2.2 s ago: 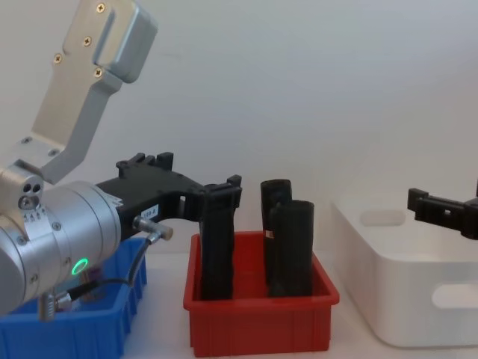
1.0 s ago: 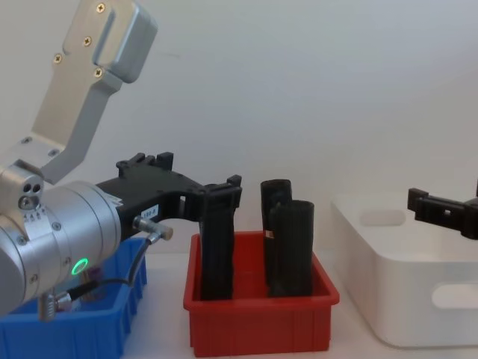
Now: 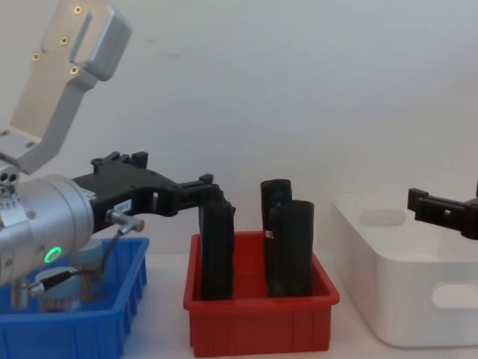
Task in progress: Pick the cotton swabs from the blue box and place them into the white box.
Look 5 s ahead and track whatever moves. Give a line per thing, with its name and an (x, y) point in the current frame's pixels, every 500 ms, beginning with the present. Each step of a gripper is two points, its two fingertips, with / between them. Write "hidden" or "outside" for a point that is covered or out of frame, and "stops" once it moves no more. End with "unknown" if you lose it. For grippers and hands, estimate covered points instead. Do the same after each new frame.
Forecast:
cotton swab jar with light blue lid: (60, 301) (60, 301) (60, 301) (60, 301) (60, 301) (60, 301) (65, 291) (74, 270) (95, 217) (133, 184) (164, 173)
left gripper: (142, 160)/(209, 185) (95, 179)/(157, 200) (60, 207)/(121, 222) (39, 232)/(99, 244) (30, 255)/(88, 266) (34, 270)/(86, 279) (48, 262)/(90, 270) (58, 238)/(96, 246) (81, 182)/(118, 191) (122, 147)/(156, 155) (155, 135)/(187, 141)

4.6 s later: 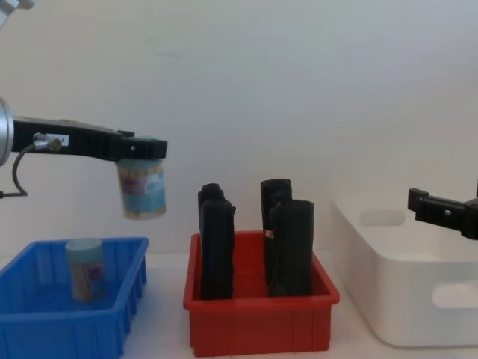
cotton swab jar with light blue lid: (141, 178) (169, 172) (198, 166) (206, 164) (208, 163) (208, 163) (208, 163) (205, 163) (198, 162) (203, 158) (258, 139)
left gripper: (131, 141)/(164, 149) (161, 134)/(192, 140) (190, 126)/(220, 130) (198, 123)/(228, 127) (200, 122)/(230, 126) (201, 122)/(231, 126) (201, 122)/(231, 126) (200, 122)/(230, 126) (191, 121)/(233, 126) (184, 119)/(235, 126) (184, 119)/(235, 126)
right gripper: (412, 199)/(477, 186) (406, 198)/(473, 186) (400, 198)/(468, 185) (345, 198)/(410, 182) (278, 199)/(338, 179) (226, 199)/(284, 176) (196, 194)/(253, 172) (179, 188)/(227, 171) (170, 184)/(212, 169) (175, 179)/(217, 164) (229, 159)/(272, 149)

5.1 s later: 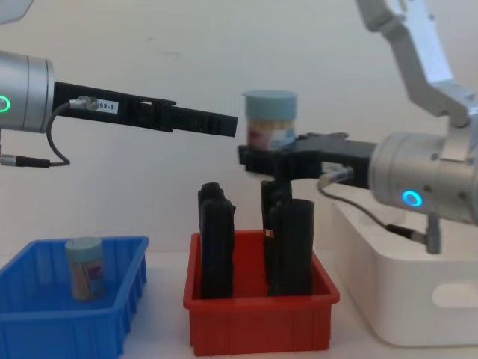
cotton swab jar with light blue lid: (270, 135) (375, 117) (442, 151) (441, 191) (454, 266) (464, 298) (468, 298) stops
left gripper: (184, 119)/(235, 126) (184, 119)/(235, 126) (184, 119)/(235, 126) (184, 119)/(235, 126) (184, 119)/(235, 126) (184, 119)/(235, 126) (184, 119)/(235, 126) (185, 125)/(236, 134) (191, 142)/(240, 158) (190, 154)/(242, 176) (183, 159)/(242, 185)
right gripper: (242, 155)/(285, 145) (343, 135)/(388, 129) (412, 166)/(456, 163) (414, 206)/(457, 203) (398, 217)/(446, 212) (390, 216)/(443, 210) (402, 184)/(458, 178) (408, 174)/(466, 168) (412, 183)/(473, 175) (413, 193)/(477, 183) (412, 198)/(477, 186)

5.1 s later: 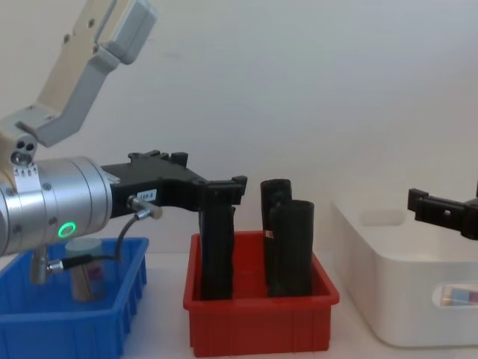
black roll of garbage bags: (291, 261) (291, 261) (291, 261) (291, 261) (291, 261) (291, 261) (291, 261) (291, 261) (287, 253) (290, 216) (320, 164)
left gripper: (181, 160)/(242, 186) (173, 160)/(239, 187) (168, 160)/(237, 186) stops
right gripper: (412, 199)/(477, 186) (412, 199)/(477, 186) (409, 199)/(475, 186) (401, 200)/(468, 187) (369, 204)/(429, 188) (320, 212)/(374, 193) (283, 222)/(330, 201) (264, 225)/(301, 207) (260, 215)/(293, 199) (268, 174)/(299, 163) (300, 117)/(333, 108)

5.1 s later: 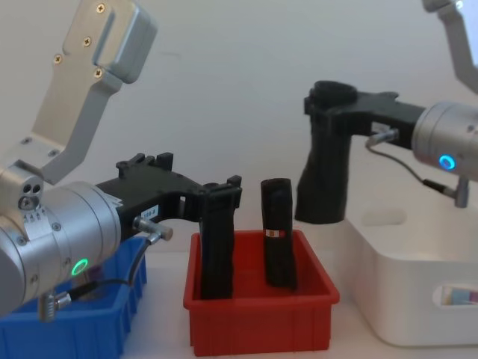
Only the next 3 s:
black roll of garbage bags: (327, 153) (382, 145) (391, 168) (412, 208) (450, 273) (454, 294) (453, 295)
right gripper: (308, 105)/(341, 97) (361, 96)/(396, 88) (368, 121)/(403, 112) (370, 139)/(410, 128) (364, 148)/(415, 132) (363, 147)/(417, 130) (364, 145)/(418, 128)

